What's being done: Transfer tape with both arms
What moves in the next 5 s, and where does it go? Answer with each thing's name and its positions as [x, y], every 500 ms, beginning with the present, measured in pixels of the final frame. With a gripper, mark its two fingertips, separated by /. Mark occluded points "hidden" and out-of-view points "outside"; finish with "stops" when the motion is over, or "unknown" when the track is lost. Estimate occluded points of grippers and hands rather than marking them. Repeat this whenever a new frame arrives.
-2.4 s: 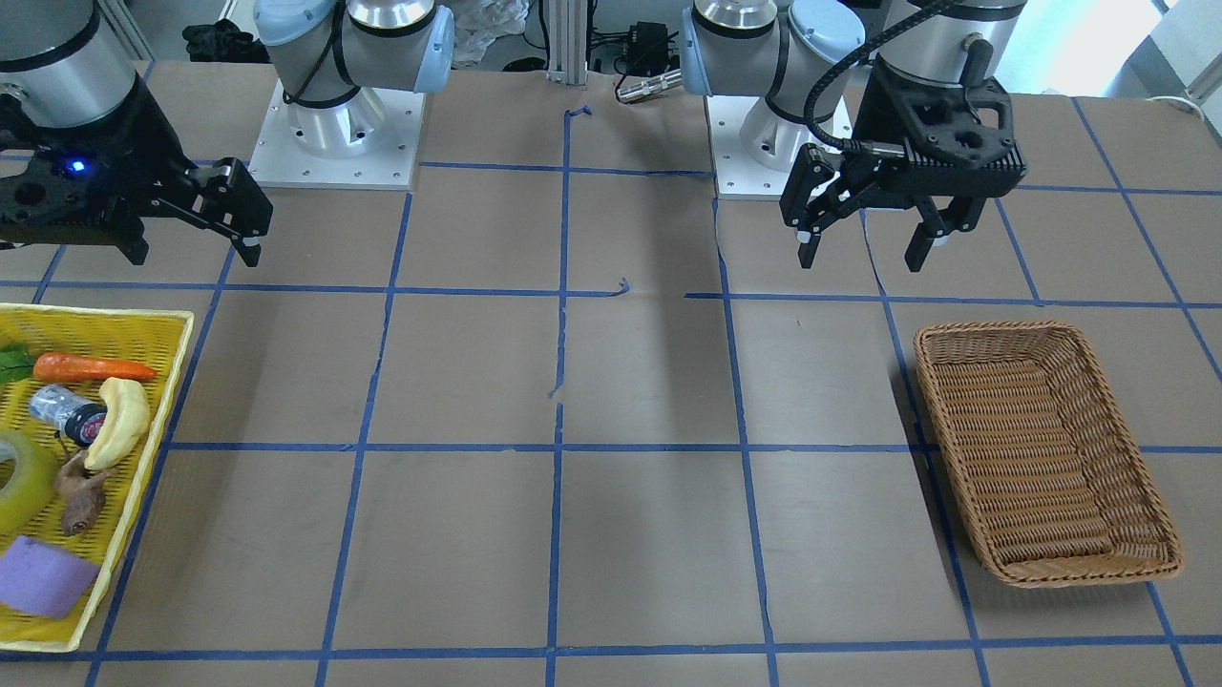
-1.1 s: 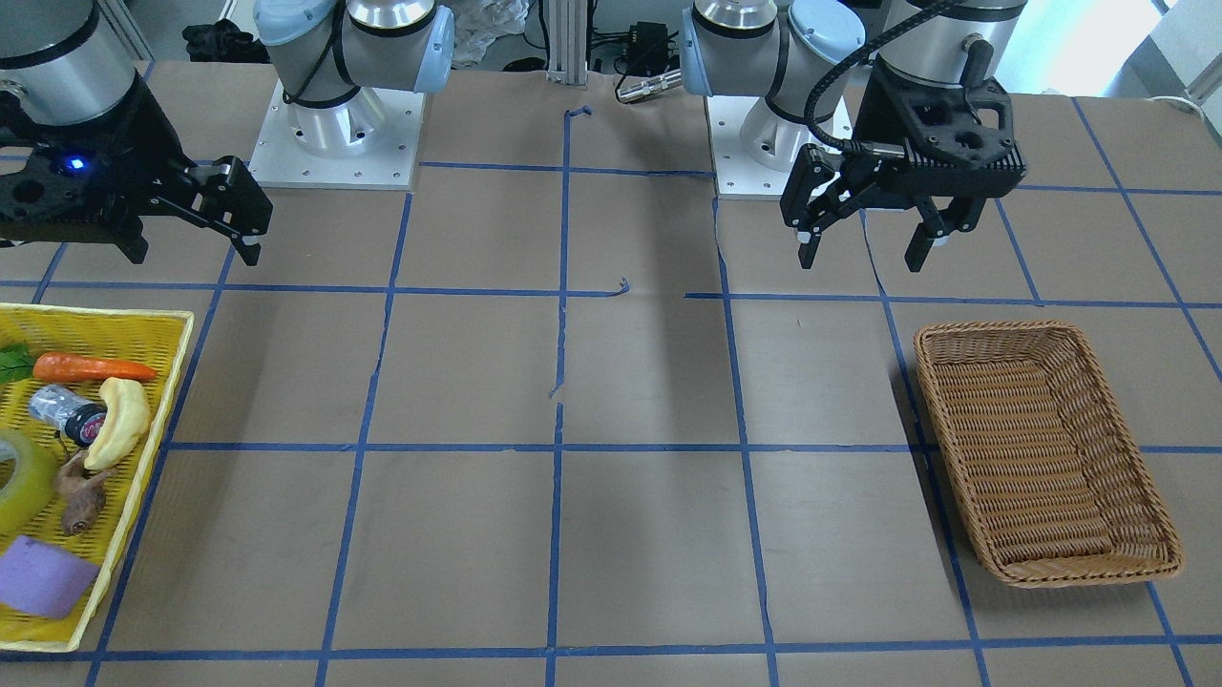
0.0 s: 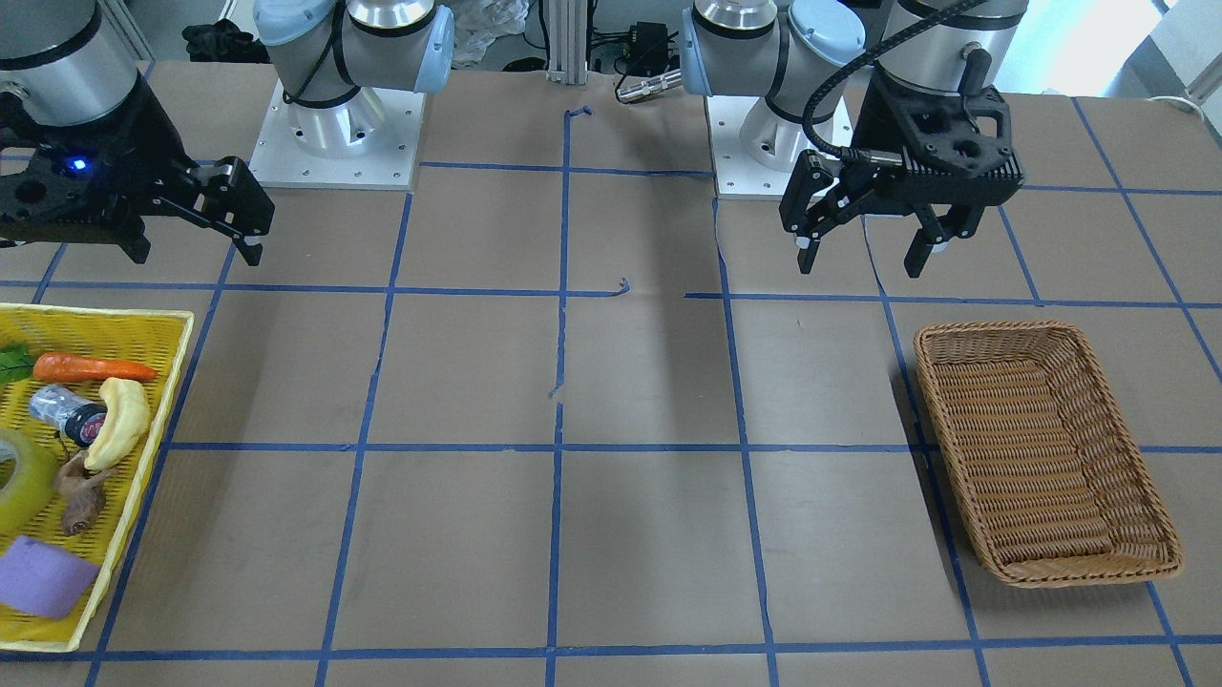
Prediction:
robot's left gripper: [903, 273]/[806, 270] [903, 274]/[806, 271] [904, 272]/[807, 268] [888, 247]/[796, 243] stops
robot's right gripper: [253, 257]/[149, 254] [253, 257]/[149, 255] [253, 257]/[149, 255] [253, 257]/[149, 255] [243, 257]/[137, 255] [217, 298]/[107, 294] [85, 404]/outside [48, 422]/outside [53, 437]/outside [53, 449]/outside [30, 461]/[11, 469]

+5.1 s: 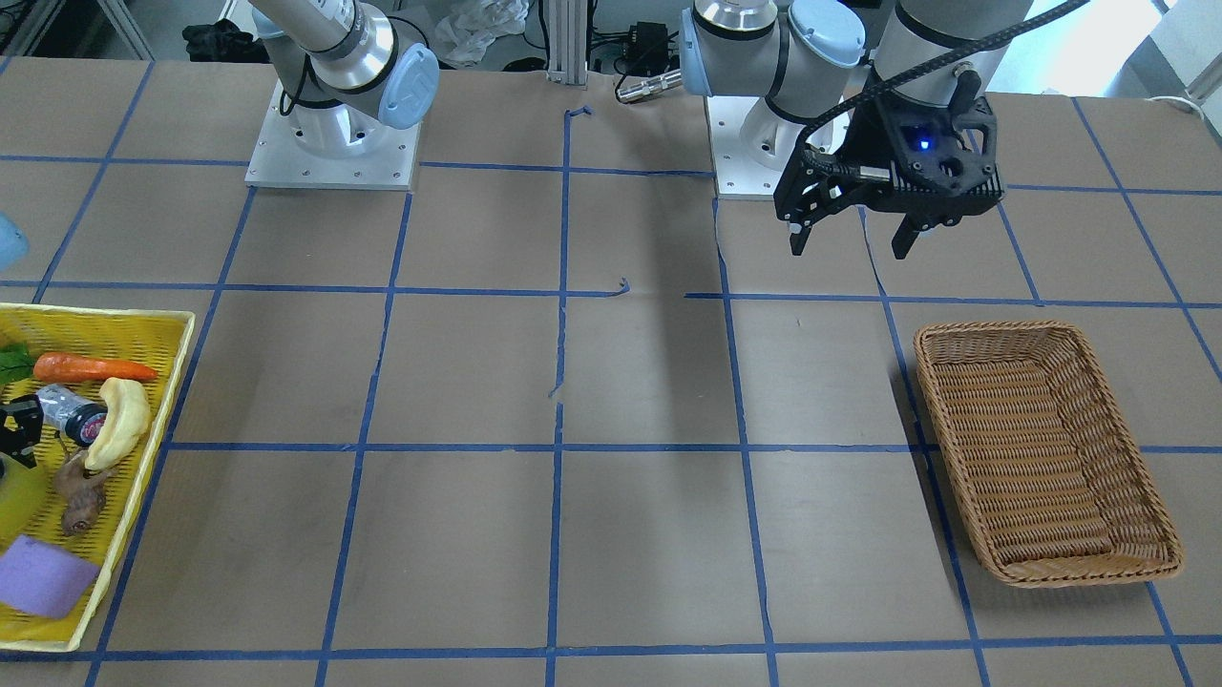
yellow tape roll: [2, 489] [29, 494] [215, 468] [401, 441] [503, 393] [555, 332] stops
robot's left gripper: [890, 254]/[798, 251] [890, 254]/[798, 251] [890, 254]/[797, 251] [890, 254]/[797, 251] [889, 254]/[797, 251] [890, 254]/[797, 251] [895, 255]/[802, 252] [891, 260]/[800, 259] [772, 293]/[686, 286] [662, 290]/[588, 284] [641, 321]/[575, 317]
robot's right gripper: [27, 461]/[7, 469] [21, 474]/outside [196, 504]/[171, 510] [459, 444]/[439, 444] [582, 349]/[566, 348] [598, 319]/[584, 318] [599, 327]/[552, 326] [483, 352]/[406, 356] [377, 314]/[279, 321] [377, 295]/[271, 305] [337, 271]/[226, 275]

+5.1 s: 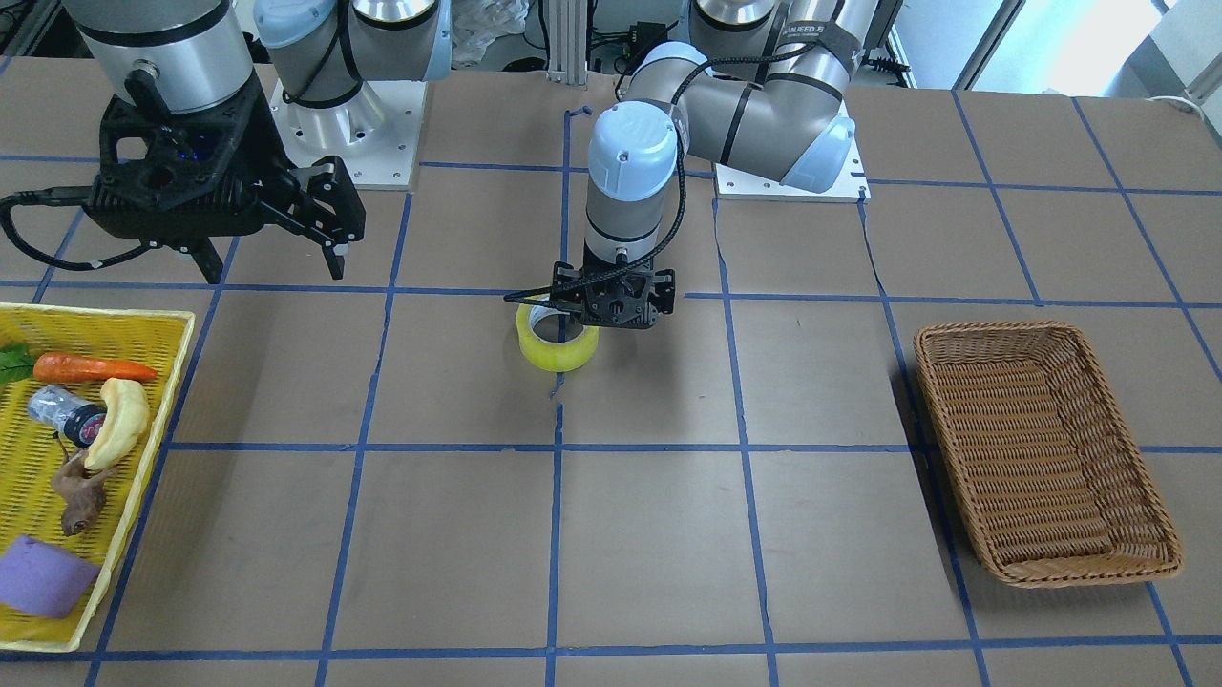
yellow tape roll: [557, 328] [557, 330] [556, 332] [550, 330] [676, 341] [814, 353] [941, 382] [1027, 433] [1039, 454] [1025, 454] [1021, 454]
robot's left gripper: [640, 322]/[575, 317] [628, 320]/[570, 316] [604, 318]/[572, 316] [594, 324]/[579, 323] [660, 344]/[643, 343] [826, 350]/[809, 350] [999, 366]/[983, 366] [1074, 438]/[1058, 437] [1082, 452]/[1066, 451] [1076, 448]/[1053, 445] [1117, 447]/[1041, 438]

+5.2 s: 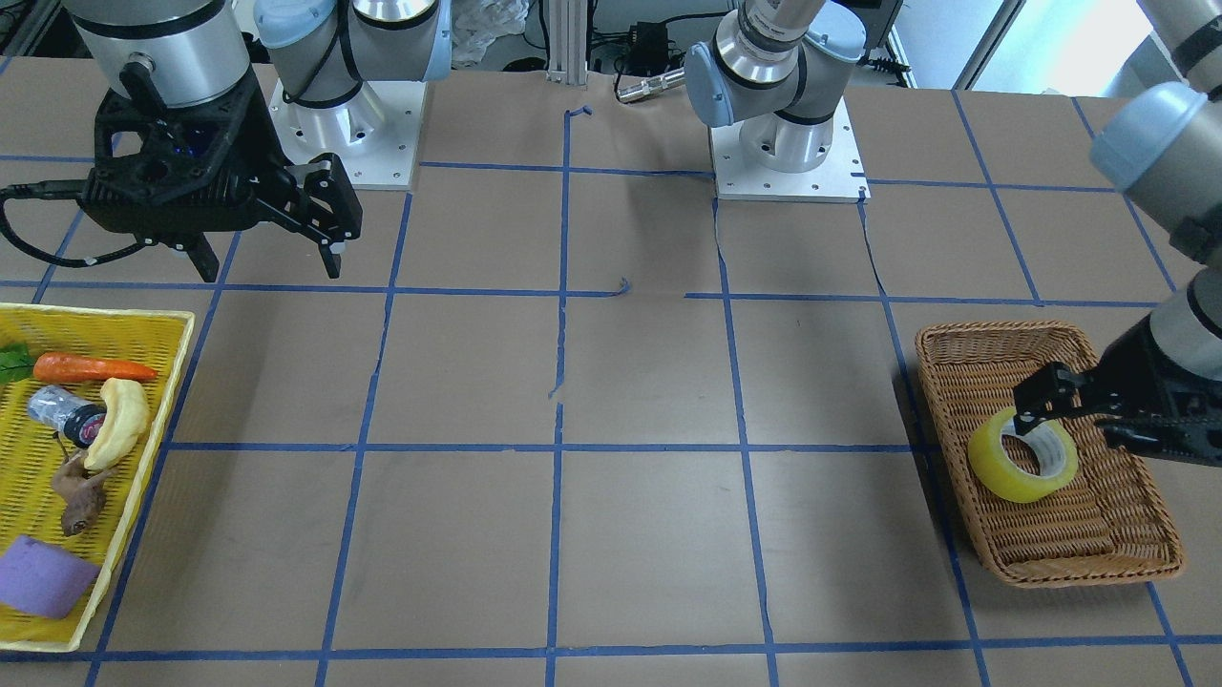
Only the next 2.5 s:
robot's left gripper: [1100, 440]/[1017, 430] [967, 391]/[876, 386] [871, 308]/[777, 302] [863, 253]/[768, 246] stops

